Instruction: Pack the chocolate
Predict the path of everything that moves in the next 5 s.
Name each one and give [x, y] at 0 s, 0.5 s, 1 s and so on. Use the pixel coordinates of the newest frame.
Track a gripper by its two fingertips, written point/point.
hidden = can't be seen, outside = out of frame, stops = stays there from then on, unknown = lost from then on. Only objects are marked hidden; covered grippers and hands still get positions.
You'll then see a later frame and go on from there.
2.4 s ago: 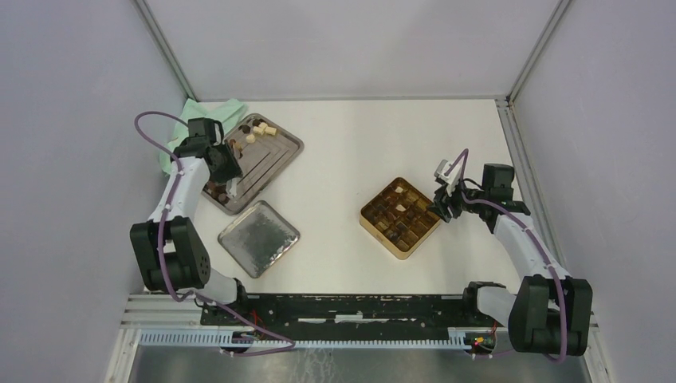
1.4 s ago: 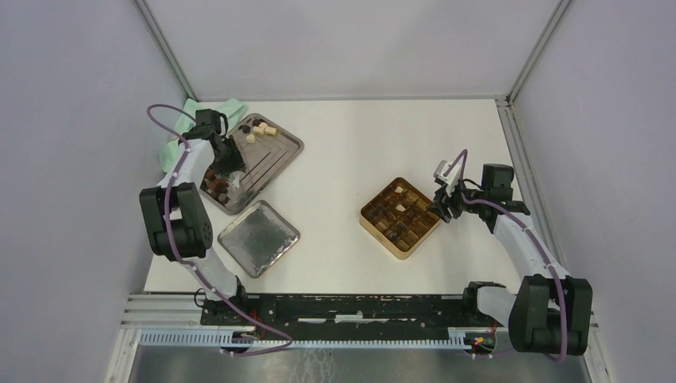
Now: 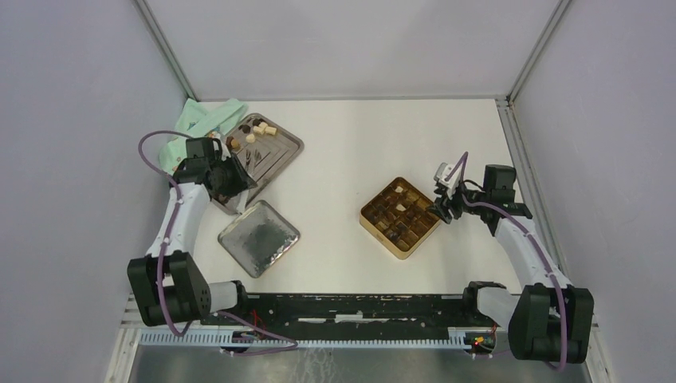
metal tongs with white handle: [246, 180] [313, 207] [354, 223] [370, 226] [371, 228] [369, 229] [368, 230] [374, 229] [380, 227] [384, 225] [381, 219]
robot's left gripper: [251, 188]/[256, 185] [317, 213]/[321, 214] [353, 236]/[357, 238] [372, 235]/[378, 237] [366, 230]/[371, 233] [361, 235]/[366, 238] [364, 237]/[368, 241] [372, 232]/[377, 235] [378, 233]/[384, 236] stops
robot's right gripper: [426, 208]/[434, 192] [433, 206]/[445, 188] [433, 210]/[442, 199] [430, 212]/[435, 204] [432, 207]/[433, 207] [439, 190]/[439, 190] [437, 191]/[437, 191] [428, 203]/[428, 203] [426, 204]/[427, 203] [423, 205]/[428, 199] [429, 201]/[435, 194]

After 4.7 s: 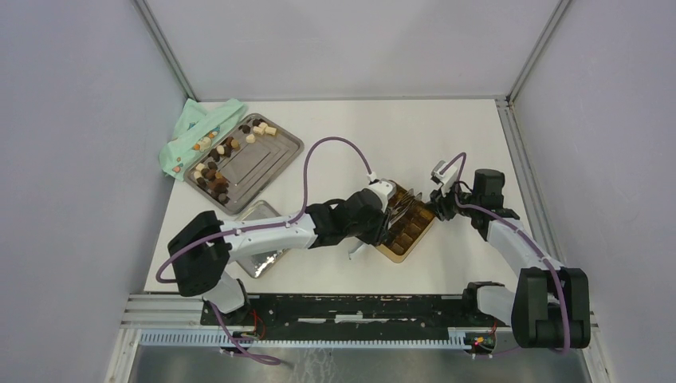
metal tongs with white handle: [384, 224] [377, 215] [275, 163] [254, 153] [241, 147] [241, 146] [243, 147] [244, 148] [247, 159] [252, 173] [278, 179]
robot's left gripper: [379, 230]/[387, 235] [371, 220]/[379, 225] [272, 171]/[282, 169] [240, 167]/[248, 164] [240, 161]/[249, 159] [239, 159]/[249, 157] [241, 161]/[251, 159] [243, 161]/[252, 159] [244, 173]/[253, 171] [250, 187]/[259, 185] [282, 189]/[291, 189]
robot's right gripper: [424, 204]/[430, 197] [431, 198]/[439, 189] [429, 200]/[435, 190] [429, 193]/[435, 183] [426, 191]/[432, 181] [426, 194]/[431, 184] [426, 194]/[431, 184] [426, 194]/[431, 184] [426, 194]/[431, 184] [426, 197]/[431, 187] [424, 214]/[430, 195]

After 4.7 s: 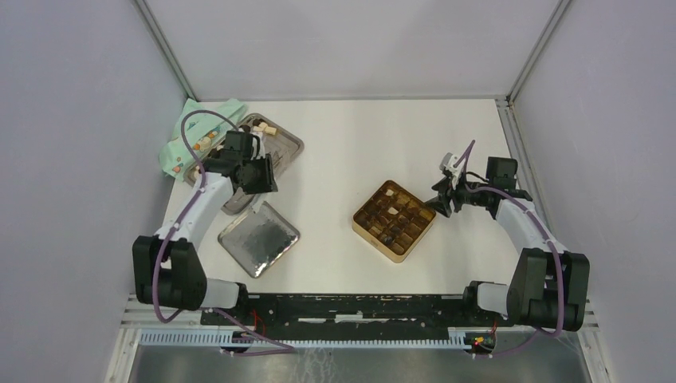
metal tongs with white handle: [262, 176] [292, 182] [314, 204] [327, 219] [341, 233] [356, 246] [366, 256] [368, 257] [369, 257] [359, 236] [303, 178]
robot's left gripper: [267, 190]/[276, 189] [291, 191]/[300, 191] [313, 213]/[319, 215] [316, 227]/[322, 229] [337, 244]/[343, 249] [352, 258]/[358, 265] [359, 260]/[366, 268] [359, 260]/[365, 268] [360, 260]/[368, 269] [361, 256]/[369, 266] [295, 177]/[306, 178]
robot's right gripper: [425, 203]/[432, 188] [420, 214]/[424, 194] [415, 199]/[418, 182] [419, 206]/[422, 194] [414, 200]/[416, 192] [414, 195]/[414, 195] [413, 196]/[414, 194] [411, 197]/[417, 186] [416, 198]/[425, 182] [420, 197]/[429, 182] [428, 194]/[438, 179]

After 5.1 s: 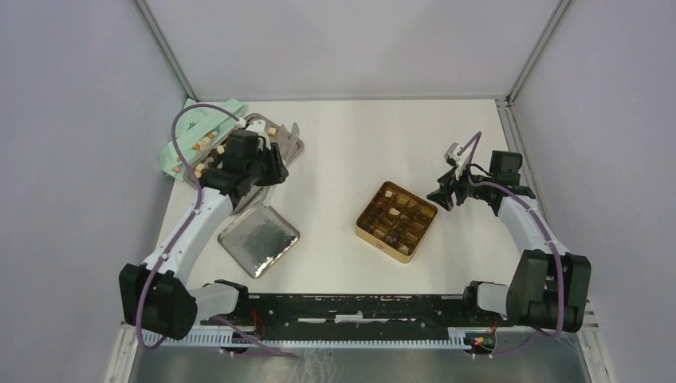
metal tongs with white handle: [277, 166] [257, 153] [246, 142] [246, 140] [250, 150] [253, 153] [257, 153] [262, 153] [262, 154] [262, 157] [272, 170]
rectangular white chocolate piece: hidden [261, 131] [261, 131] [262, 131] [269, 143] hidden hidden hidden hidden hidden hidden
robot's left gripper: [276, 173]/[287, 172] [245, 163]/[255, 159] [248, 153]/[258, 148] [250, 150]/[258, 146] [257, 163]/[263, 160] [251, 165]/[262, 160] [263, 172]/[275, 168] [265, 168]/[273, 165] [264, 169]/[271, 166] [262, 171]/[269, 169] [273, 177]/[279, 176]

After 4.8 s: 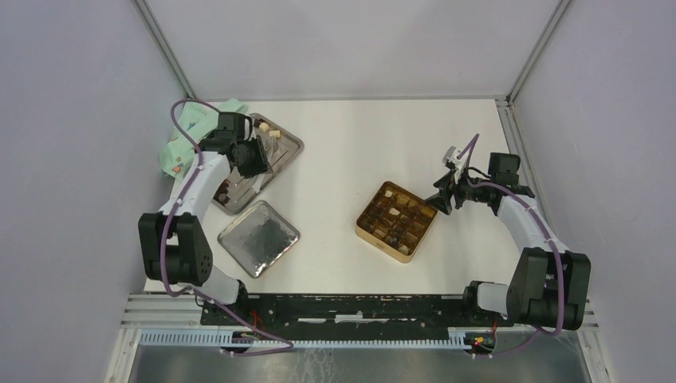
metal tongs with white handle: [262, 162] [293, 187] [303, 194] [310, 198] [318, 203] [338, 214] [359, 225] [376, 232] [382, 232] [387, 233] [387, 236]
gold compartmented chocolate box: [397, 221] [397, 221] [399, 222] [402, 223] [404, 224] [411, 209] [417, 194] [418, 198] [418, 204] stops
dark chocolate piece: [401, 199] [401, 199] [403, 200] [404, 201] [406, 202] [414, 187] [423, 172] [428, 176] [429, 183] stops
round white chocolate piece: [405, 249] [405, 249] [409, 249] [413, 250] [417, 251] [417, 238] [417, 225] [415, 228] [415, 235] [413, 234] [410, 236]
rectangular white chocolate piece: hidden [325, 165] [335, 168] [345, 171] [356, 173] [379, 190] [404, 207] [419, 216] [424, 218] [427, 219] hidden
robot's left gripper: [265, 173]/[272, 171] [295, 196]/[300, 196] [307, 202]/[311, 202] [311, 208]/[315, 209] [319, 212]/[323, 214] [333, 217]/[337, 219] [358, 234]/[361, 237] [372, 241]/[376, 244] [379, 240]/[383, 244] [383, 240]/[388, 244] [383, 243]/[388, 247]
robot's right gripper: [425, 200]/[434, 184] [420, 202]/[428, 176] [404, 186]/[409, 170] [401, 194]/[404, 186] [404, 192]/[404, 192] [421, 161]/[421, 161] [428, 163]/[428, 163] [433, 166]/[433, 166] [434, 173]/[434, 173] [433, 175]/[433, 175] [434, 180]/[434, 180]

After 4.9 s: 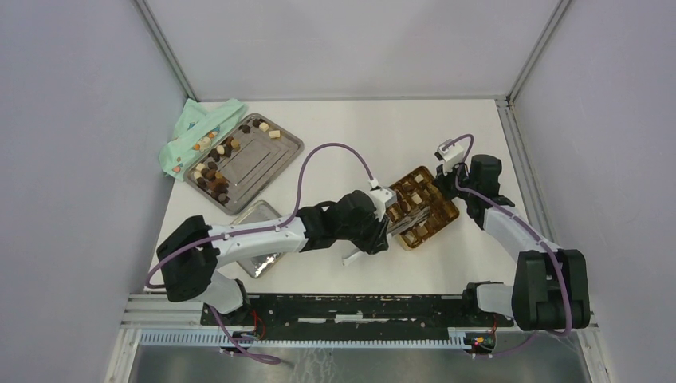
metal tongs with white handle: [387, 236] [389, 239] [390, 242] [390, 244] [389, 238] [381, 219] [283, 171] [237, 163] [229, 155] stops
robot's left gripper: [382, 242]/[387, 246] [383, 245]/[388, 250] [386, 247]/[391, 252] [384, 250]/[389, 255] [383, 249]/[390, 256] [376, 225]/[383, 230] [281, 178]/[289, 177] [241, 173]/[249, 169] [234, 165]/[243, 160] [232, 170]/[242, 165] [233, 170]/[240, 167]

